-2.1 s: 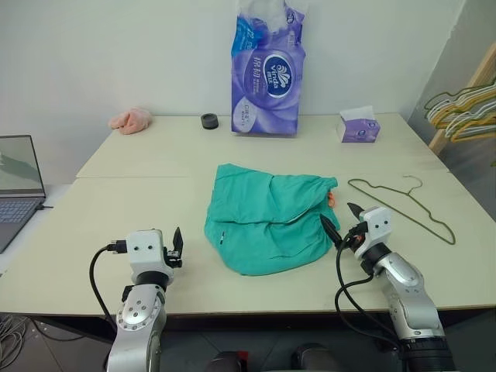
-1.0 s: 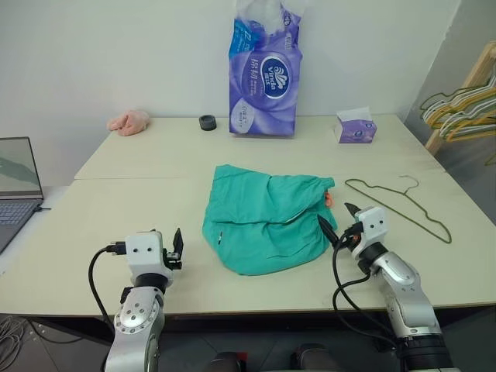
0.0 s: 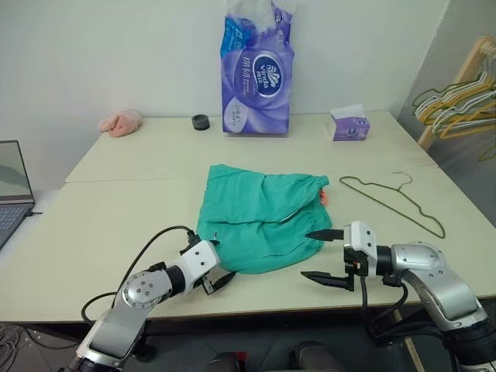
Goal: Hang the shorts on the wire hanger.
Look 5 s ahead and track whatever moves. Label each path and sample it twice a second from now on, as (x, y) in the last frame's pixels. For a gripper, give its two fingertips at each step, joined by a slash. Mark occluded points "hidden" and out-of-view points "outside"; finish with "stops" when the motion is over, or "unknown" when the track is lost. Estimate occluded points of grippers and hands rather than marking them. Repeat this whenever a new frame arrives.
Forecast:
teal shorts: (263, 218) (261, 213) (258, 206) (251, 210) (240, 208) (234, 145) (233, 107) (233, 172) (233, 236) (238, 247) (236, 250)
olive green wire hanger: (394, 200) (392, 198) (385, 195) (383, 194) (383, 192) (375, 185) (356, 179) (365, 185) (374, 191) stops
left gripper: (219, 242)/(236, 271) (218, 236)/(231, 254) (217, 219)/(227, 229) (208, 231)/(216, 237) (190, 231)/(196, 237) (175, 118)/(176, 124) (161, 110)/(165, 117) (170, 210)/(174, 216) (178, 310)/(183, 315) (187, 305)/(188, 344) (213, 254)/(220, 293)
right gripper: (300, 273)/(305, 236) (309, 255)/(311, 219) (308, 240)/(305, 209) (304, 236)/(300, 217) (305, 212)/(303, 206) (296, 119)/(295, 113) (288, 105)/(288, 99) (296, 187)/(295, 181) (303, 269)/(303, 263) (315, 288)/(297, 252) (344, 245)/(340, 218)

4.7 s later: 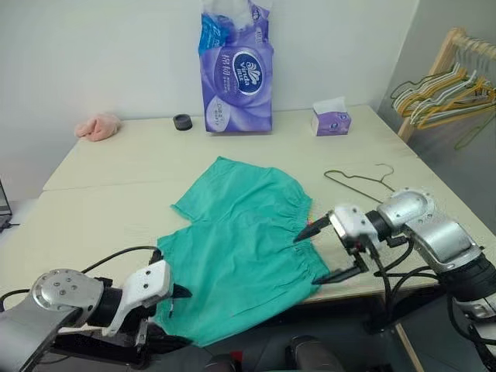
teal shorts: (239, 250) (234, 251) (227, 254) (224, 257) stops
olive green wire hanger: (377, 191) (372, 189) (363, 186) (362, 191) (360, 194) (357, 194) (344, 185) (305, 180) (269, 185) (252, 191) (251, 191)
left gripper: (193, 295)/(193, 341) (226, 227)/(237, 261) (244, 201)/(258, 231) (245, 203)/(258, 234) (244, 202)/(257, 233) (244, 202)/(257, 233) (232, 191)/(247, 218) (196, 173)/(215, 191) (189, 190)/(205, 206) (205, 220)/(216, 239) (210, 228)/(217, 240)
right gripper: (311, 283)/(293, 242) (366, 220)/(372, 202) (392, 202)/(406, 194) (391, 221)/(401, 215) (381, 212)/(387, 209) (377, 214)/(381, 211) (365, 206)/(368, 203) (337, 187)/(338, 183) (308, 176)/(308, 172) (292, 175)/(292, 171) (290, 180)/(290, 172)

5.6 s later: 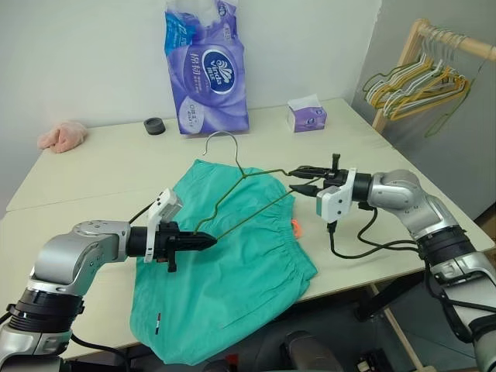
olive green wire hanger: (249, 192) (255, 197) (262, 205) (261, 211) (279, 207) (309, 199) (339, 207) (343, 220) (340, 222) stops
left gripper: (215, 238)/(218, 242) (211, 231)/(214, 235) (208, 228)/(211, 232) (206, 231)/(209, 236) (199, 224)/(206, 233) (190, 211)/(202, 228) (191, 204)/(206, 228) (193, 197)/(207, 226) (192, 196)/(206, 225) (190, 195)/(205, 224) (186, 193)/(203, 220)
right gripper: (288, 186)/(288, 173) (293, 209)/(293, 182) (299, 225)/(299, 193) (302, 223)/(303, 213) (316, 229)/(317, 224) (338, 238)/(340, 234) (361, 259)/(362, 255) (360, 280)/(361, 276) (357, 282)/(358, 278) (356, 283)/(358, 280) (356, 286)/(357, 282)

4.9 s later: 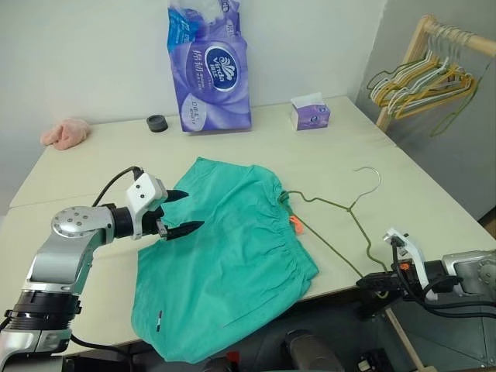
teal shorts: (222, 258) (222, 258) (222, 258) (222, 258) (222, 256) (221, 253) (214, 251) (210, 257) (207, 261) (206, 264) (205, 266)
olive green wire hanger: (341, 222) (346, 222) (351, 225) (342, 231) (325, 220) (308, 199) (280, 194) (262, 204) (253, 209) (252, 208) (251, 206)
left gripper: (189, 195)/(205, 222) (186, 193)/(203, 220) (186, 193)/(202, 221) (188, 194)/(203, 222) (189, 195)/(204, 223) (189, 198)/(205, 225) (179, 159)/(199, 186) (201, 169)/(208, 202) (209, 189)/(210, 223) (209, 201)/(210, 226) (210, 210)/(212, 225)
right gripper: (356, 284)/(357, 281) (360, 281)/(362, 278) (365, 286)/(366, 282) (358, 293)/(359, 290) (337, 278)/(338, 275) (311, 250)/(312, 246) (303, 238)/(304, 235) (298, 237)/(299, 233) (292, 235)/(294, 231) (294, 241)/(298, 232) (298, 249)/(304, 233)

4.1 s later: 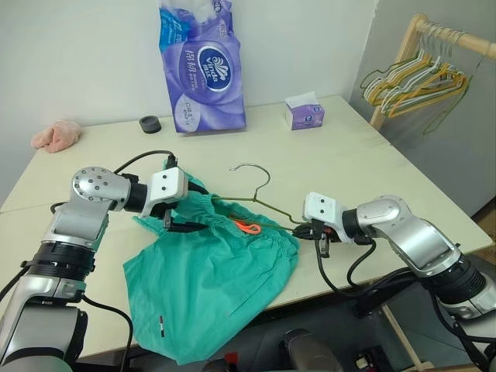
teal shorts: (207, 262) (206, 264) (205, 267) (205, 269) (215, 268) (225, 267) (233, 270) stops
olive green wire hanger: (252, 210) (252, 208) (251, 205) (251, 203) (251, 199) (251, 195) (250, 200) (244, 210) (239, 202) (248, 212) (244, 213)
left gripper: (209, 193)/(209, 227) (210, 203)/(211, 226) (210, 212)/(212, 224) (210, 220)/(213, 223) (209, 219)/(213, 222) (209, 217)/(212, 221) (206, 224)/(209, 228) (200, 232)/(203, 236) (198, 225)/(201, 229) (201, 236)/(205, 239) (198, 233)/(201, 237)
right gripper: (291, 234)/(293, 230) (295, 242)/(299, 232) (299, 251)/(305, 233) (292, 256)/(303, 234) (297, 249)/(304, 234) (302, 241)/(305, 234) (305, 240)/(306, 237) (304, 244)/(305, 241) stops

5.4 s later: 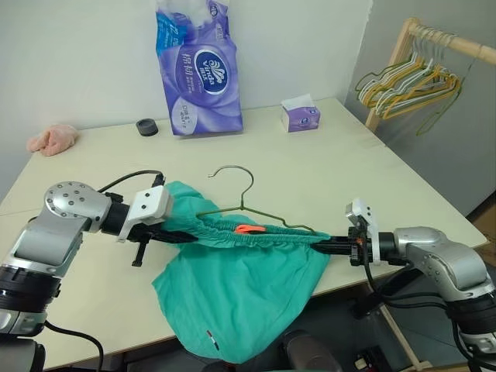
teal shorts: (237, 270) (245, 266) (244, 263) (245, 265) (244, 265) (244, 265) (248, 261) (258, 259) (263, 260) (267, 260) (271, 260)
olive green wire hanger: (241, 219) (243, 225) (244, 219) (250, 221) (252, 222) (252, 220) (256, 211) (268, 206) (273, 205) (281, 206) (289, 206)
left gripper: (195, 236)/(198, 239) (193, 236)/(196, 239) (198, 235)/(201, 239) (203, 237)/(207, 240) (205, 238)/(209, 241) (206, 234)/(211, 240) (190, 209)/(209, 235) (184, 201)/(200, 231) (189, 204)/(195, 215) (193, 206)/(196, 211) (195, 208)/(198, 211)
right gripper: (310, 246)/(311, 243) (313, 236)/(314, 232) (299, 232)/(307, 217) (311, 235)/(319, 210) (300, 237)/(305, 221) (290, 237)/(293, 231) (296, 232)/(298, 227) (306, 233)/(309, 229) (311, 238)/(313, 234) (318, 242)/(320, 238) (325, 246)/(328, 242)

